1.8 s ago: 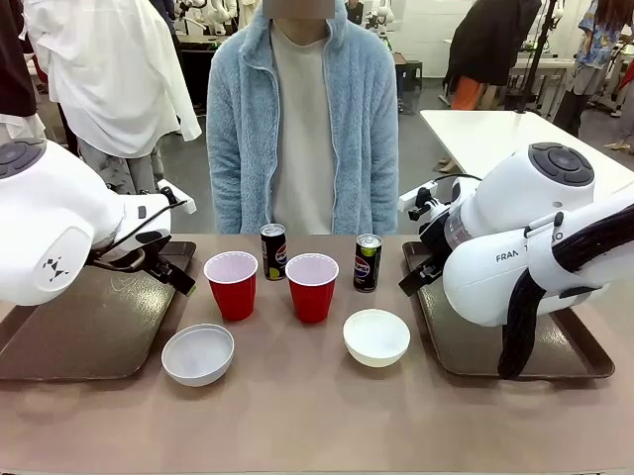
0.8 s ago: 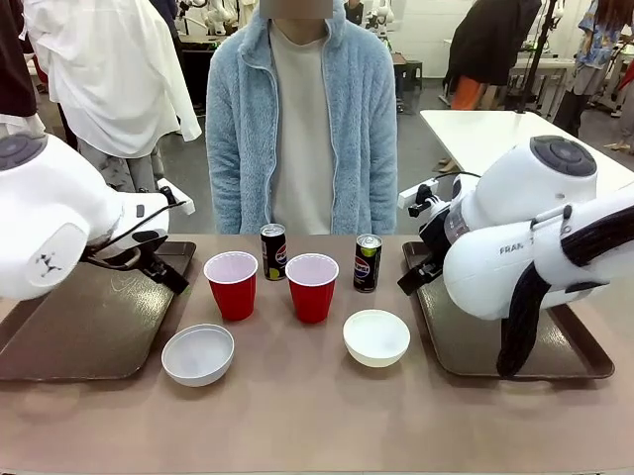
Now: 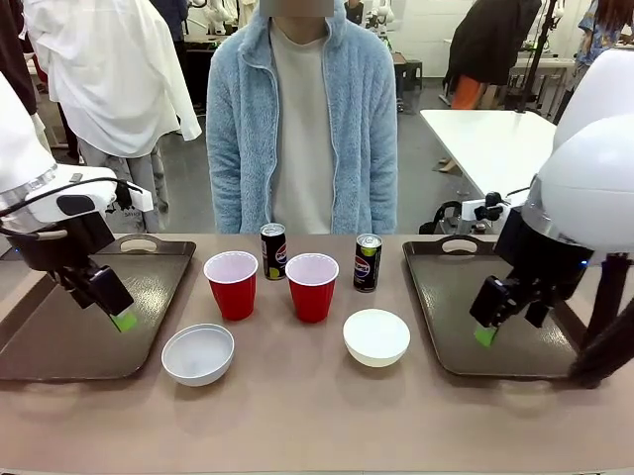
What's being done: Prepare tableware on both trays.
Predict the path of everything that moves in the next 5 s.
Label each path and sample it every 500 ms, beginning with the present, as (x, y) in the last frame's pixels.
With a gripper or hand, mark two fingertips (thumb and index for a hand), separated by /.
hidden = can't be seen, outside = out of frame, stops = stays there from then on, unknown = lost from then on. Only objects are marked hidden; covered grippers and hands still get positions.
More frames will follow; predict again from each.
red plastic cup: (312, 286) (312, 286) (312, 286) (312, 286) (312, 286) (312, 286) (307, 250) (308, 132) (320, 107) (415, 157) (496, 226)
hand on the right: outside outside outside (373, 238)/(382, 246) (338, 253)/(363, 266) (303, 267)/(343, 286) (294, 242)/(329, 260) (296, 133)/(307, 149) (309, 109)/(315, 124) (399, 151)/(421, 173) (473, 220)/(511, 230)
robot's left gripper: (127, 328)/(93, 307) (134, 294)/(107, 293) (41, 235)/(50, 275) outside outside outside (64, 239)/(41, 264) (150, 260)/(108, 268) (128, 245)/(88, 255) (164, 268)/(120, 266) (180, 281)/(140, 268)
robot's right gripper: (534, 326)/(485, 341) (520, 313)/(481, 308) (587, 305)/(570, 258) outside stops

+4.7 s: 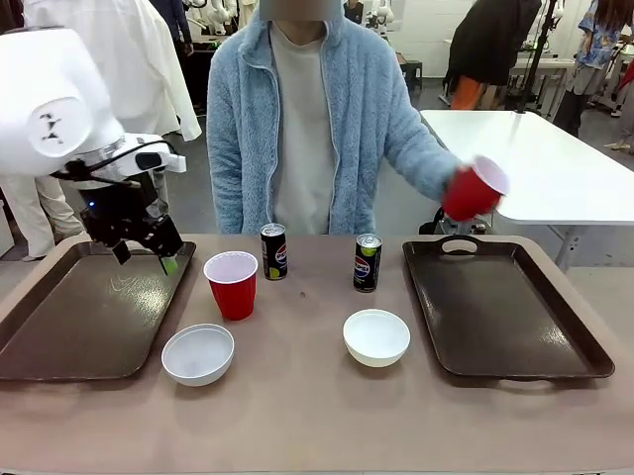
red plastic cup: (474, 189) (510, 250) stops
red plastic cup: (232, 284) (232, 284) (232, 284) (232, 284) (232, 284) (232, 284) (232, 284) (214, 275) (197, 266) (179, 256) (128, 258)
greyish white bowl: (198, 354) (198, 354) (198, 354) (198, 354) (198, 354) (198, 356) (153, 326) (116, 329) (80, 332) (44, 335) (41, 338)
hand on the left: outside outside outside outside outside outside (238, 236)/(229, 243) (227, 240)/(204, 250) (216, 245)/(180, 257) (205, 250)/(156, 263) (156, 257)/(107, 270)
hand on the right: (455, 179)/(487, 205) (485, 246)/(526, 246) (462, 210)/(474, 213) outside outside outside outside outside outside outside outside
robot's left gripper: (171, 272)/(128, 262) (197, 302)/(158, 286) (215, 330)/(179, 311) (196, 341)/(186, 335) (187, 341)/(185, 340) (180, 343)/(178, 342) (133, 319)/(132, 318) (81, 309)/(79, 309) (67, 300)/(65, 300) (20, 329)/(18, 328) (8, 328)/(6, 328)

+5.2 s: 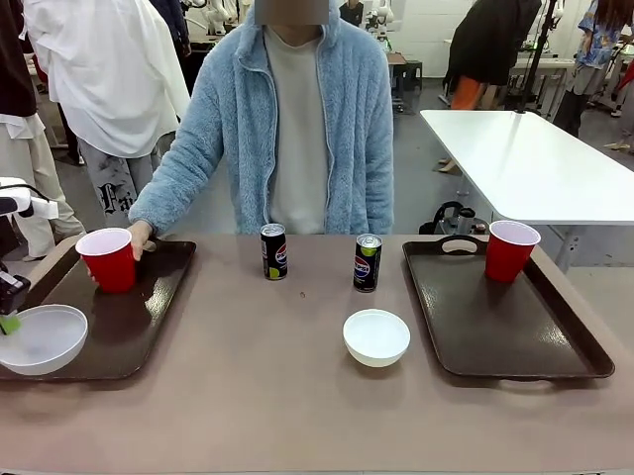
greyish white bowl: (40, 339) (50, 334) (70, 336) (92, 339) (105, 341) stops
black Pepsi can: (368, 263) (368, 263) (368, 263) (368, 263) (368, 263) (368, 263) (368, 263) (368, 263) (368, 263) (349, 225) (319, 161)
hand on the left: (137, 259)/(88, 272) (198, 241)/(182, 249) outside outside outside outside outside outside outside outside outside
hand on the right: outside outside outside outside outside outside (364, 229)/(374, 240) (367, 223)/(366, 223) (360, 239)/(371, 243) (343, 214)/(353, 225) (324, 151)/(310, 162)
robot's left gripper: (10, 331)/(8, 330) (15, 329)/(13, 329) (58, 320)/(56, 320) (74, 330)/(72, 330) (86, 332)/(72, 331) (64, 313)/(25, 307) (42, 298)/outside (48, 287)/(5, 289) (21, 250)/(4, 276) outside outside
robot's right gripper: outside outside outside outside outside outside outside outside (556, 258)/(524, 216) (486, 281)/(435, 262) (481, 310)/(429, 306)

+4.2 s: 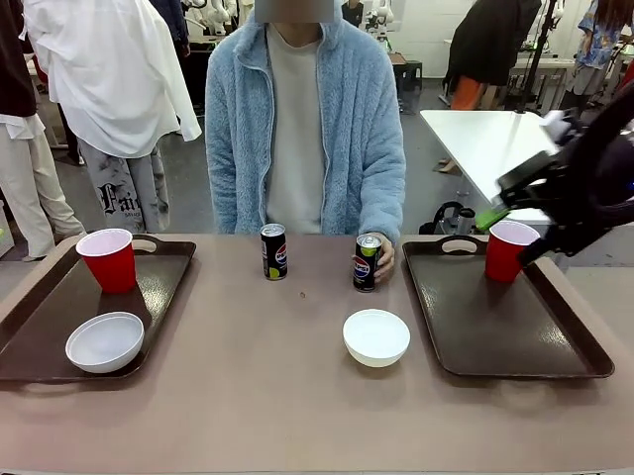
black Pepsi can: (368, 263) (337, 199) (306, 135) (294, 119) (330, 181) (428, 244) (452, 264) hidden hidden hidden hidden
hand on the right: (355, 252)/(378, 263) (335, 189)/(336, 200) (316, 126)/(293, 137) (307, 112)/(279, 121) (328, 170)/(332, 177) (412, 237)/(441, 248) (433, 259)/(469, 266) outside outside outside outside
robot's right gripper: (516, 263)/(476, 230) (483, 294)/(429, 281) (478, 313)/(427, 309) (476, 306)/(427, 306) (456, 303)/(414, 309) (559, 312)/(514, 324) (592, 307)/(546, 318) (548, 285)/(501, 292) (460, 292)/(413, 303) (435, 312)/(389, 327) (422, 328)/(386, 335)

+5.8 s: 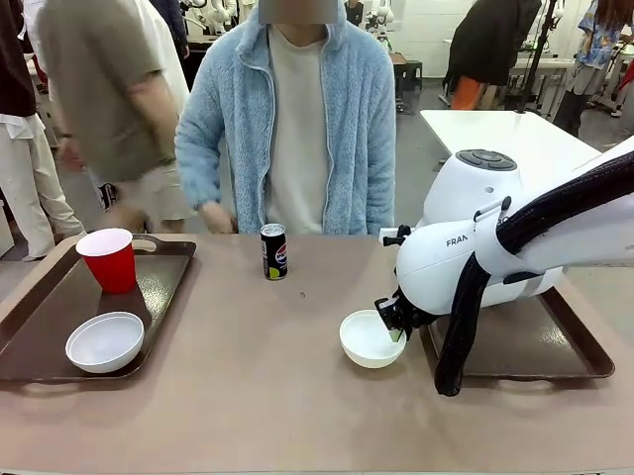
white bowl: (372, 338) (410, 310) (448, 282) (541, 280) (512, 296) (499, 298) (486, 300) (480, 301) stops
black Pepsi can: (274, 251) (274, 251) (274, 251) (194, 227) (157, 245) stops
hand on the left: (235, 224)/(228, 235) (262, 237)/(252, 249) (288, 249)/(275, 263) (211, 227)/(187, 238) (175, 249)/(146, 255) outside outside outside outside outside outside
robot's right gripper: (400, 337)/(397, 337) (402, 323)/(401, 324) (485, 280)/(483, 280) (573, 281)/(571, 281) (542, 295)/(540, 295) (517, 290)/(515, 289) (525, 306)/(494, 302) (541, 300)/(501, 296) (559, 285)/(509, 282) (602, 294)/(539, 293) (595, 297)/(534, 295)

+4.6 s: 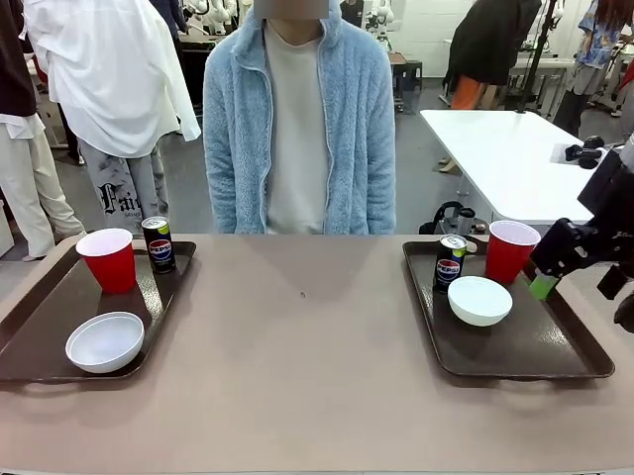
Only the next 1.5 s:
robot's right gripper: (602, 294)/(539, 293) (595, 297)/(534, 295) (585, 289)/(534, 265) (581, 205)/(579, 140)

